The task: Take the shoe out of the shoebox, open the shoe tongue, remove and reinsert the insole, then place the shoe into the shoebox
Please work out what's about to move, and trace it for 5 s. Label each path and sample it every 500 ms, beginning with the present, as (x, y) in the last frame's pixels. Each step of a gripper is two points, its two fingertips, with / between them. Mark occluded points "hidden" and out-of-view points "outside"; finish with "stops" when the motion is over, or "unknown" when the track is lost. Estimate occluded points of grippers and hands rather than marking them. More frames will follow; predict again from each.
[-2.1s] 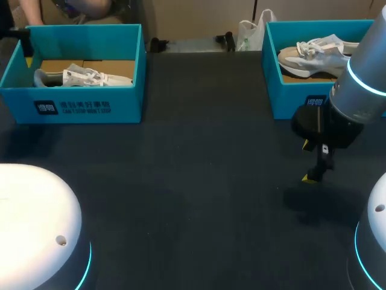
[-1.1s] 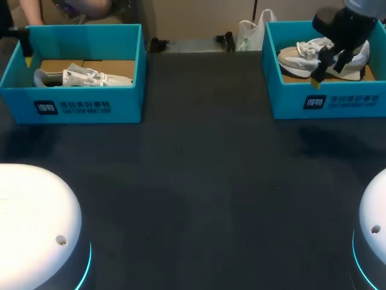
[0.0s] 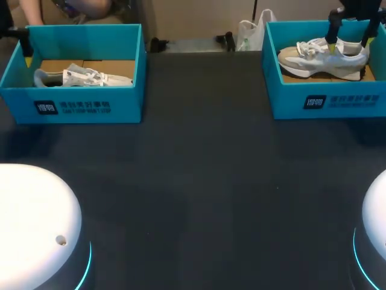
white and beige sneaker: (324, 59) (324, 59) (324, 59) (324, 59) (324, 59) (324, 59) (324, 59) (324, 59) (324, 58) (323, 56) (328, 42)
robot's right gripper: (332, 53)/(361, 48) (339, 45)/(369, 40) (344, 39)/(373, 35) (351, 44)/(380, 40) (354, 50)/(376, 46) (354, 54)/(375, 52) (356, 59)/(371, 58) (354, 63)/(370, 62) (354, 66)/(368, 65) (360, 63)/(365, 63) (369, 47)/(374, 47)

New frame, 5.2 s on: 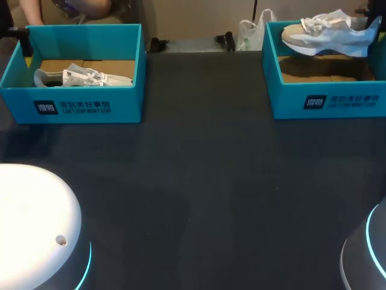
white and beige sneaker: (330, 35) (334, 25) (337, 18) (328, 14) (312, 10) (308, 13) (308, 22) (288, 54) (264, 86) (235, 117) (206, 148)
robot's right gripper: (372, 40)/(377, 40) (380, 29)/(385, 29) outside outside (370, 13)/(377, 12) (368, 14)/(375, 13) (370, 25)/(378, 25) (338, 79)/(345, 79) (323, 86)/(330, 86) (270, 145)/(277, 144) (263, 150)/(270, 149)

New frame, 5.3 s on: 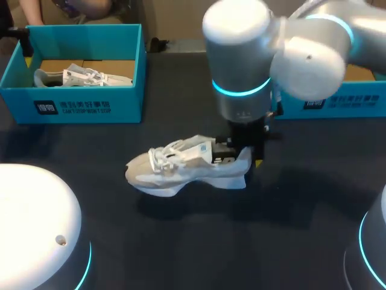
white and beige sneaker: (188, 167) (186, 178) (183, 188) (182, 192) stops
robot's right gripper: (248, 165)/(254, 165) (242, 176)/(248, 176) (239, 186)/(244, 185) (237, 191)/(243, 191) (225, 191)/(246, 190) (217, 170)/(251, 165) (234, 172)/(262, 158) (257, 167)/(273, 149) (272, 172)/(273, 151) (273, 175)/(276, 153) (277, 190)/(274, 163)

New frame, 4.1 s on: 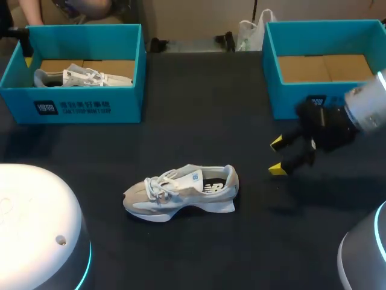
robot's right gripper: (272, 172)/(273, 150) (274, 179)/(276, 155) (277, 190)/(274, 162) (282, 195)/(279, 169) (280, 200)/(278, 174) (266, 202)/(265, 175) (259, 204)/(258, 178) (243, 205)/(244, 179) (235, 202)/(235, 176) (229, 205)/(228, 178) (225, 204)/(223, 177)

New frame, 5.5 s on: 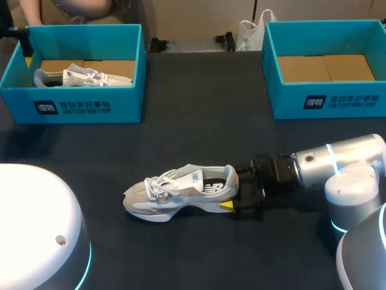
robot's left gripper: (27, 65)/outside (27, 65)/outside (27, 65)/outside (27, 65)/outside (27, 65)/outside (33, 66)/outside (52, 74)/(18, 86) (81, 99)/(55, 116) (86, 107)/(72, 125) (113, 118)/(118, 134) (109, 123)/(130, 135)

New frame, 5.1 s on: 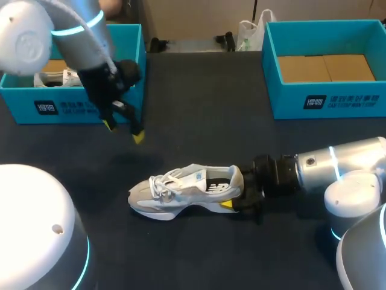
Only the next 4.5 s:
robot's left gripper: (115, 129)/(138, 140) (139, 150)/(172, 153) (147, 158)/(183, 159) (166, 167)/(201, 166) (175, 174)/(210, 175) (177, 177)/(210, 178) (175, 180)/(207, 183) (178, 181)/(199, 183) (178, 179)/(193, 181) (176, 176)/(180, 176)

